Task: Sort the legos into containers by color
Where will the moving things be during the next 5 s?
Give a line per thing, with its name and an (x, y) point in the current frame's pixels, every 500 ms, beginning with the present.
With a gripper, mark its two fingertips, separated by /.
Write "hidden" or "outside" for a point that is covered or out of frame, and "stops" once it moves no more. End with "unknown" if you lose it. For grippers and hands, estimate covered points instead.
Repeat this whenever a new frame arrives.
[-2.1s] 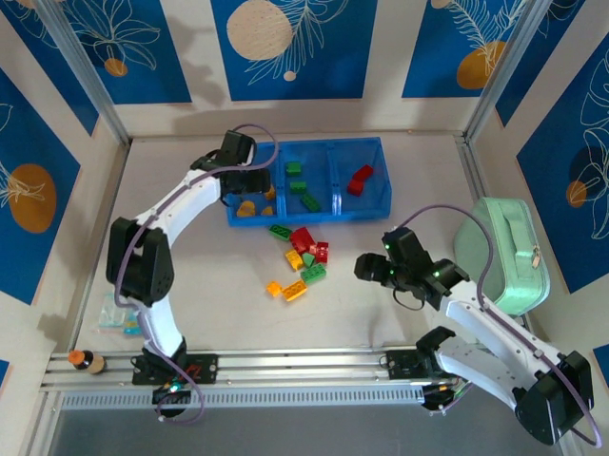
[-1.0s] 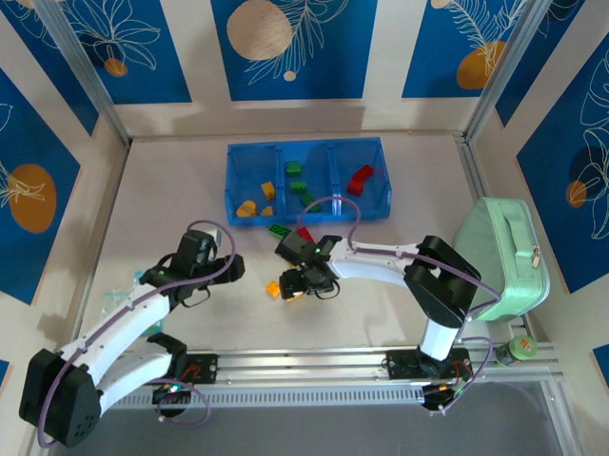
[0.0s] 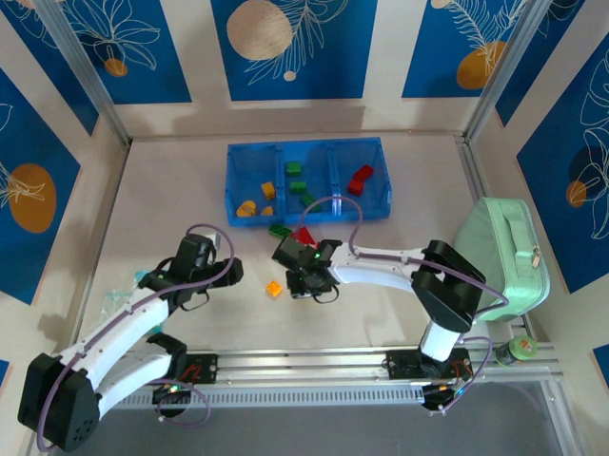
small square yellow lego brick: (274, 289) (274, 289) (274, 289) (274, 289) hidden hidden hidden hidden hidden hidden (253, 189)
robot's left gripper: (216, 271)/(238, 268) (215, 276)/(236, 272) (215, 280)/(236, 277) (221, 284)/(243, 283) (243, 283)/(265, 287) (262, 284)/(283, 291) (268, 287)/(278, 290) (257, 231)/(266, 231) (247, 199)/(258, 199) (243, 194)/(266, 196) (275, 246)/(294, 250)
robot's right gripper: (300, 289)/(307, 288) (281, 239)/(287, 238) (267, 203)/(274, 202) (259, 198)/(274, 194) (275, 202)/(298, 196) (325, 236)/(350, 235) (342, 253)/(365, 255) (346, 269)/(369, 272) (343, 279)/(365, 281) stops

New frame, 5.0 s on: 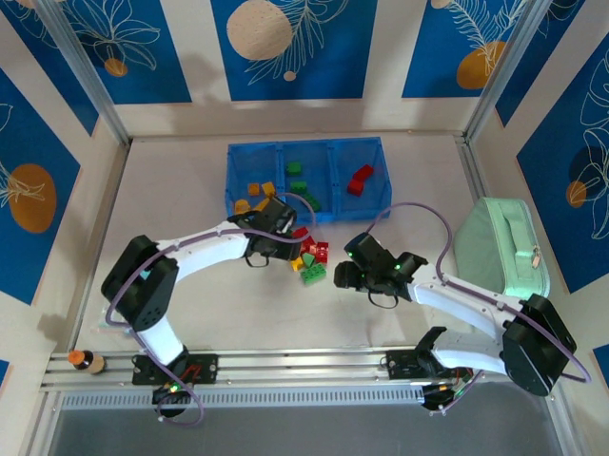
medium yellow lego brick: (294, 259) (294, 260) (286, 269) (284, 274) (285, 276) (283, 277) (270, 260) (247, 199) (246, 192) stops
robot's left gripper: (275, 246)/(294, 250) (281, 252)/(299, 256) (271, 260)/(288, 264) (268, 270)/(289, 272) (276, 273)/(296, 272) (277, 273)/(288, 273) (267, 256)/(277, 256) (243, 194)/(254, 192) (238, 196)/(260, 193) (231, 205)/(253, 203) (223, 260)/(245, 258)
robot's right gripper: (342, 276)/(364, 278) (345, 274)/(366, 276) (347, 278)/(368, 281) (345, 275)/(366, 278) (346, 277)/(367, 280) (349, 277)/(369, 281) (351, 275)/(371, 279) (351, 275)/(372, 279) (352, 278)/(374, 282) (335, 277)/(362, 280) (301, 271)/(331, 268)

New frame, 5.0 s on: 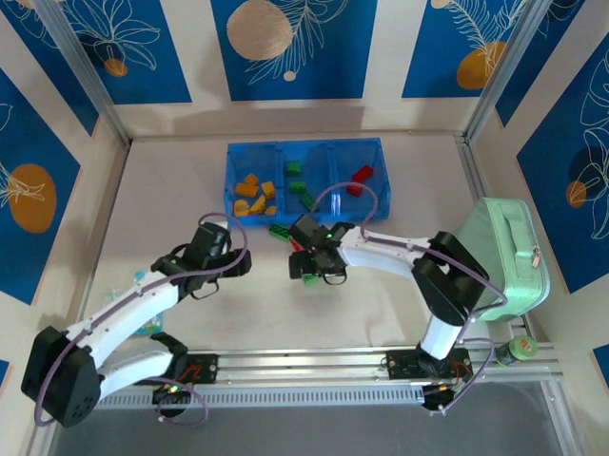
wide green lego brick: (313, 274) (312, 276) (312, 280) (308, 250) (305, 220) (302, 202) stops
red lego brick: hidden hidden hidden hidden hidden (322, 253) (322, 253) (322, 253) (324, 252) (347, 211) (354, 201)
robot's left gripper: (223, 261)/(245, 259) (220, 268)/(242, 265) (219, 268)/(241, 266) (221, 270)/(242, 269) (222, 273)/(244, 273) (222, 275)/(244, 275) (227, 274)/(248, 274) (227, 274)/(248, 274) (226, 275)/(247, 275) (226, 276)/(247, 276) (231, 277)/(252, 277)
robot's right gripper: (300, 271)/(330, 268) (302, 277)/(326, 271) (305, 280)/(325, 273) (305, 204)/(326, 201) (297, 193)/(321, 190) (302, 209)/(329, 205) (323, 246)/(341, 245) (318, 252)/(337, 252) (322, 253)/(332, 253) (343, 215)/(352, 216) (349, 193)/(371, 196)

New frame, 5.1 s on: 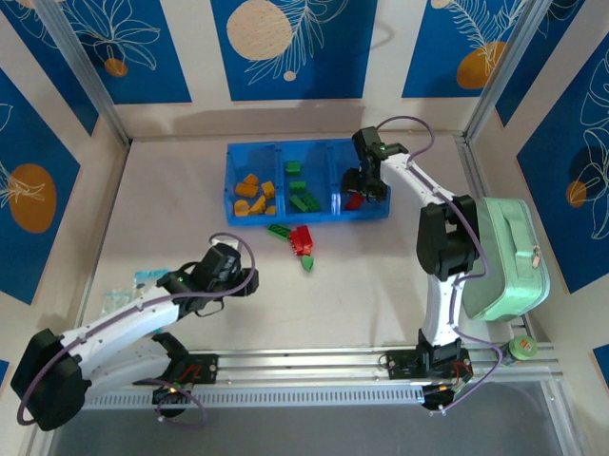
long green lego brick: (280, 232) (280, 232) (279, 233) (278, 234) (272, 247) (267, 254) (274, 243) (287, 224) (300, 204) (307, 195) (308, 195)
robot's left gripper: (231, 277)/(253, 277) (249, 249)/(271, 247) (257, 232)/(278, 229) (263, 230)/(280, 229) (254, 247)/(271, 246) (252, 246)/(276, 246) (257, 254)/(280, 259) (262, 254)/(280, 259) (287, 192)/(307, 196) (293, 182)/(314, 187) (285, 182)/(310, 188)
robot's right gripper: (349, 193)/(372, 196) (349, 204)/(373, 206) (362, 235)/(384, 238) (368, 245)/(389, 250) (368, 244)/(389, 249) (367, 246)/(388, 251) (370, 251)/(391, 256) (374, 252)/(394, 257) (377, 257)/(397, 263) stops

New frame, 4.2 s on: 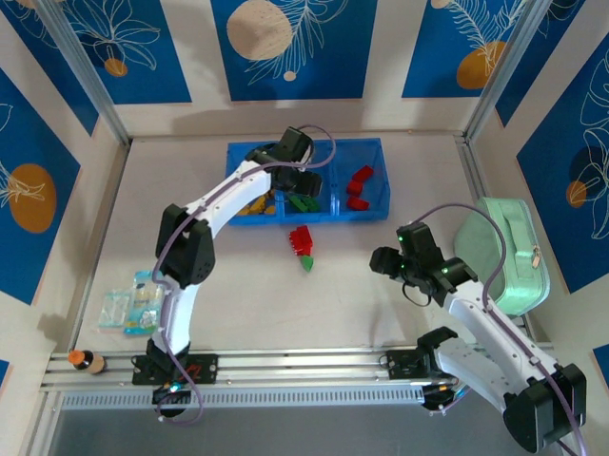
small green lego brick: (307, 263) (307, 263) (307, 263) (307, 263) hidden hidden hidden hidden hidden hidden (294, 201)
robot's left gripper: (293, 185)/(312, 189) (290, 180)/(314, 186) (285, 187)/(310, 195) (293, 254)/(315, 262) (298, 263)/(319, 269) (303, 267)/(314, 271) (304, 260)/(312, 263) (302, 190)/(310, 192) (297, 184)/(311, 188) (281, 194)/(302, 200) (244, 260)/(265, 262)
robot's right gripper: (378, 260)/(398, 265) (377, 261)/(397, 267) (375, 262)/(395, 268) (373, 263)/(393, 269) (374, 266)/(393, 272) (374, 265)/(394, 271) (375, 267)/(394, 272) (375, 267)/(394, 272) (374, 268)/(392, 273) (361, 272)/(383, 276) (319, 253)/(339, 252)

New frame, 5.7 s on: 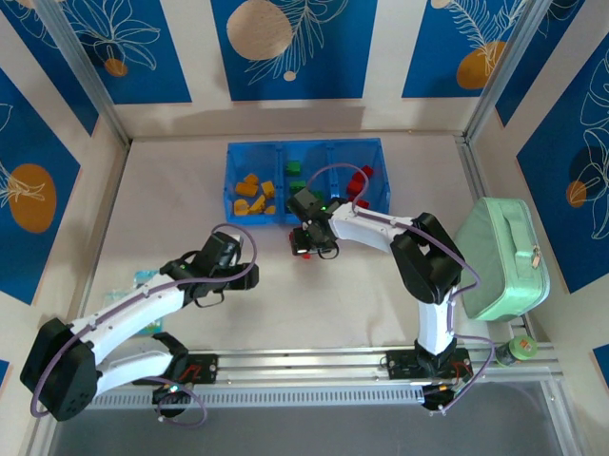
small red lego brick: (306, 253) (307, 254) hidden (317, 257) (330, 243) hidden hidden (352, 202) (352, 202) hidden (352, 202)
long red lego brick: (296, 243) (294, 244) (291, 254) (289, 258) (289, 258) (289, 258) (289, 258) (289, 258) (294, 261) hidden hidden
robot's left gripper: (233, 274)/(253, 274) (234, 274)/(254, 273) (234, 273)/(254, 273) (234, 273)/(254, 273) (235, 273)/(255, 273) (241, 266)/(260, 268) (248, 267)/(269, 271) (275, 251)/(295, 259) (293, 259)/(299, 263) (326, 221)/(332, 224) (354, 187)/(362, 191)
robot's right gripper: (301, 250)/(316, 248) (305, 251)/(314, 250) (316, 257)/(326, 256) (312, 254)/(324, 252) (328, 241)/(335, 241) (362, 190)/(370, 191) (354, 201)/(375, 204) (364, 232)/(385, 236) (371, 253)/(390, 257) (377, 263)/(394, 269) (379, 269)/(396, 274)

